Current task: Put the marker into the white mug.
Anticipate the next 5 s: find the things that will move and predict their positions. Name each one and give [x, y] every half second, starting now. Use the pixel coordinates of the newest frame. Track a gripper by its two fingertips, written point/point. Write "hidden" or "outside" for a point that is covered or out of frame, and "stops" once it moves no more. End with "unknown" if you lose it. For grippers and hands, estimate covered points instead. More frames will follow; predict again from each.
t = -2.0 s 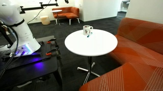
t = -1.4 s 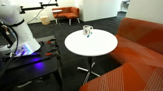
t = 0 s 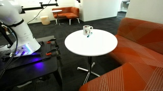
gripper: [80, 2]/outside [81, 8]/[86, 2] [82, 7]/[87, 1] [84, 10]/[90, 4] [84, 16]/[91, 12] [85, 22]/[92, 18] [85, 25]/[92, 22] [84, 29]/[91, 26] [86, 31]/[93, 29] [86, 34]/[93, 32] [86, 36]/[92, 34]

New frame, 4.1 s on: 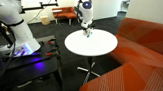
teal marker: [90, 35] [90, 35] [90, 35] [90, 35] [90, 35] [90, 35] [90, 35] [90, 35] [92, 35] [95, 32] [97, 28]
gripper: [86, 31]/[93, 29] [86, 35]/[92, 33] [86, 36]/[92, 35] [86, 35]/[93, 34] [86, 36]/[93, 34] [87, 36]/[92, 35] [89, 35]/[91, 35] [90, 35]/[91, 35] [91, 35]/[93, 35] [95, 33]/[96, 32] [96, 27]/[97, 26]

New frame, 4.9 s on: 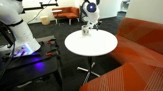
teal marker: [97, 28] hidden hidden hidden hidden hidden [82, 19] [82, 20] [83, 21] [84, 24] [84, 27]
gripper: [96, 28]/[97, 27] [93, 22]/[95, 22] [89, 19]/[91, 19] [85, 18]/[86, 18] [82, 18]/[84, 18] [81, 18]/[82, 18] [81, 19]/[83, 18] [82, 20]/[84, 20] [83, 21]/[84, 20] [82, 21]/[86, 19] [82, 19]/[88, 16]

